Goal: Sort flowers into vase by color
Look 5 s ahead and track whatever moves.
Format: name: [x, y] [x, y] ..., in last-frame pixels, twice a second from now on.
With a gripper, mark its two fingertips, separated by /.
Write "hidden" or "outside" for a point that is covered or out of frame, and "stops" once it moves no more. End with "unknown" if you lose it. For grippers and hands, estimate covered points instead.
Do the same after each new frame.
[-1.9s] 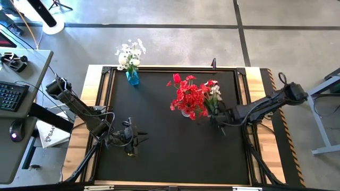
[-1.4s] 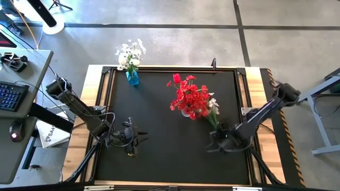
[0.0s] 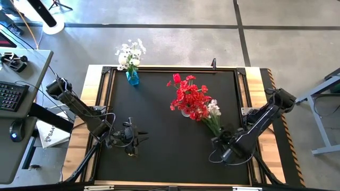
red flower bunch: [206, 119] [206, 120] [206, 120] [206, 120] [206, 120] [206, 120] [206, 120] [209, 119] [217, 117] [199, 152] [193, 157]
white flower bunch: [216, 119] [224, 109] stops
left gripper: [148, 133]/[148, 138] [148, 133]/[148, 138] [148, 133]/[148, 138] [148, 133]/[148, 138] [148, 133]/[148, 138] [148, 133]/[148, 138] [148, 133]/[148, 138] [148, 133]/[148, 138] [148, 133]/[148, 138] [149, 134]/[149, 139] [157, 140]/[157, 145]
right gripper: [217, 132]/[220, 131] [224, 122]/[229, 121] [217, 123]/[225, 120] [209, 127]/[217, 123] [206, 125]/[213, 120] [205, 125]/[210, 120] [205, 124]/[208, 122] [209, 125]/[211, 123] [219, 127]/[222, 126] [214, 163]/[215, 161] [201, 159]/[201, 156]

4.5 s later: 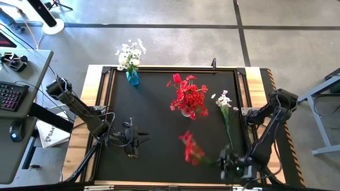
red flower bunch: [199, 152] [193, 157] [187, 162] [183, 164] [181, 163] [179, 160] [180, 154] [186, 152] [193, 144] [207, 122] [217, 104]
left gripper: [149, 134]/[149, 139] [157, 140]/[157, 145] [166, 146]/[164, 151] [172, 150]/[170, 154] [174, 149]/[173, 152] [173, 149]/[172, 151] [170, 145]/[170, 147] [170, 140]/[171, 142] [168, 138]/[169, 141] [165, 134]/[166, 138] [161, 130]/[163, 135]
right gripper: [214, 163]/[215, 161] [201, 159]/[201, 156] [187, 154]/[187, 152] [178, 152]/[178, 149] [177, 151]/[177, 149] [177, 152]/[177, 148] [180, 153]/[180, 147] [186, 152]/[186, 147] [190, 142]/[191, 140] [198, 126]/[200, 124] [205, 112]/[206, 111]

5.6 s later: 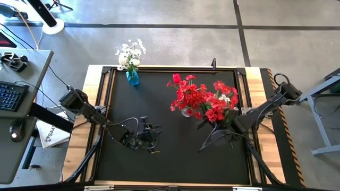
red flower bunch: [217, 105] [223, 103] [225, 102] [225, 100] [218, 99] [211, 97] [204, 96] [197, 94] [201, 99] [200, 101] [199, 102]
right gripper: [203, 113]/[205, 111] [203, 111]/[205, 109] [206, 109]/[207, 108] [205, 107]/[206, 106] [201, 109]/[203, 108] [198, 109]/[199, 107] [194, 108]/[195, 106] [190, 108]/[191, 106] [198, 109]/[199, 107] [196, 110]/[196, 108] [193, 112]/[194, 109]

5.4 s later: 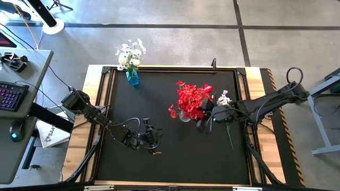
red flower bunch: [198, 104] [198, 107] [197, 110] [195, 110] [195, 110] [196, 110] [196, 109] [196, 109] [193, 107] stops
right gripper: [191, 113]/[192, 110] [198, 118]/[200, 109] [203, 125]/[206, 113] [202, 127]/[210, 118] [206, 128]/[218, 124] [211, 137]/[224, 132] [208, 139]/[221, 133] [196, 129]/[208, 123] [184, 121]/[197, 116] [182, 116]/[194, 112] [186, 117]/[199, 112]

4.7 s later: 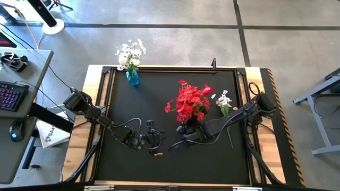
red flower bunch: [191, 106] [190, 106] [189, 105] [186, 105] [183, 104] [182, 104] [179, 102] [184, 89] [194, 78] [200, 72] [199, 72]
clear glass vase: [185, 114] [185, 114] [185, 113] [185, 113] [185, 113] [185, 113] [184, 111] [189, 98] [195, 88] [197, 84] [197, 84]
red bouquet with tulip: [189, 98] [190, 97] [189, 97] [187, 96] [185, 95] [184, 95] [181, 93] [187, 81] [197, 71] [203, 66] [202, 67]
right gripper: [182, 116]/[194, 111] [189, 119]/[202, 113] [190, 119]/[203, 112] [187, 118]/[199, 109] [183, 117]/[194, 107] [182, 116]/[191, 106] [181, 112]/[187, 104] [187, 98]/[192, 91] [193, 88]/[198, 82] [196, 84]/[203, 78] [200, 89]/[209, 82]

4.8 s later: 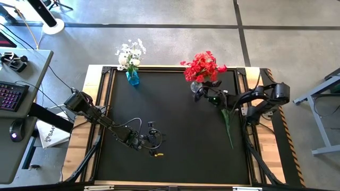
white flower bunch: [225, 111] [225, 111] [225, 111] [225, 112] [215, 118] [191, 134] [178, 143] [170, 145] [161, 145] [151, 131] [137, 110]
left gripper: [166, 134]/[166, 140] [166, 134]/[166, 140] [166, 134]/[166, 140] [166, 136]/[166, 141] [162, 138]/[162, 143] [151, 143]/[150, 149] [155, 143]/[154, 150] [160, 143]/[159, 149] [163, 144]/[162, 147] [151, 131]/[151, 133] [137, 111]/[137, 112]
right gripper: [196, 86]/[203, 79] [207, 94]/[217, 86] [214, 105]/[224, 99] [219, 111]/[225, 109] [216, 120]/[219, 119] [197, 141]/[197, 139] [175, 145]/[175, 143] [167, 145]/[167, 142] [163, 145]/[163, 143] [168, 149]/[165, 139] [174, 151]/[167, 135]

